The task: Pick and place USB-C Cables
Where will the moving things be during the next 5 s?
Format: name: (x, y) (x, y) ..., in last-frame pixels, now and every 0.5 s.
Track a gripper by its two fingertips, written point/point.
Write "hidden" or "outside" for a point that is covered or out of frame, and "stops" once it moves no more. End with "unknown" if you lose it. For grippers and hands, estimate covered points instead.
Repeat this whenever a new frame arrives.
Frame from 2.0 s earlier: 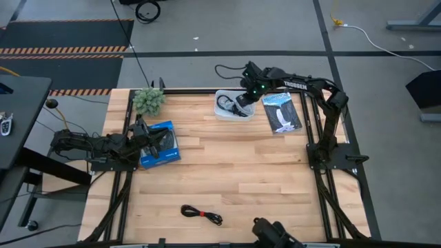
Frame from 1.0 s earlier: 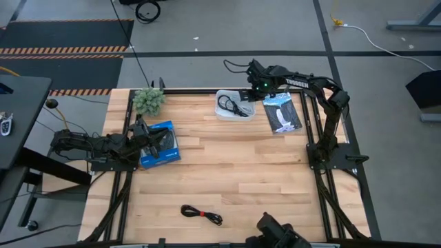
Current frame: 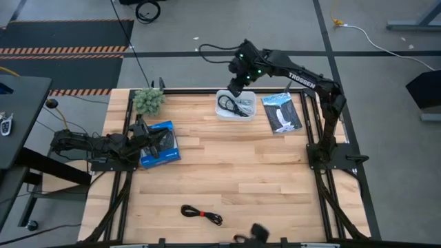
black coiled cable with red tie: (202, 214) (202, 214) (202, 214) (202, 214) (202, 214) (202, 214) (202, 212) (204, 212) (206, 196) (212, 179) (212, 153)
robot's right gripper: (228, 88)/(231, 85) (209, 114)/(209, 109) (209, 151)/(208, 145) (224, 198)/(220, 193) (216, 217)/(214, 212) (214, 221)/(212, 213) (215, 216)/(213, 209) (216, 208)/(216, 208) (218, 191)/(218, 191) (220, 177)/(220, 177) (221, 156)/(221, 156)

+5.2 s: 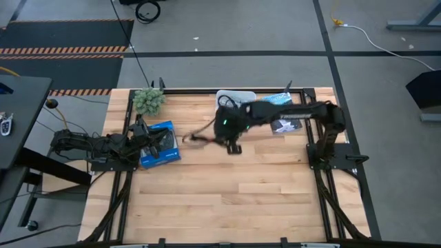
black coiled cable with red tie: (211, 140) (222, 110) (230, 92) (236, 94) (237, 96) (236, 102) (235, 108) stops
robot's right gripper: (221, 139)/(221, 139) (235, 100)/(235, 100) (240, 93)/(240, 93) (242, 95)/(242, 95) (245, 95)/(245, 95) (245, 98)/(245, 97) (249, 102)/(251, 97) (251, 94)/(252, 89) (258, 94)/(259, 88) (270, 116)/(270, 111) (274, 128)/(274, 124)

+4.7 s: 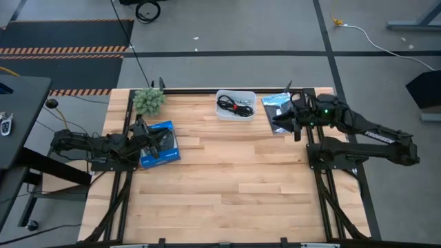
robot's right gripper: (272, 122)/(272, 118) (277, 130)/(276, 128) (275, 137)/(275, 136) (273, 137)/(273, 137) (273, 135)/(273, 135) stops

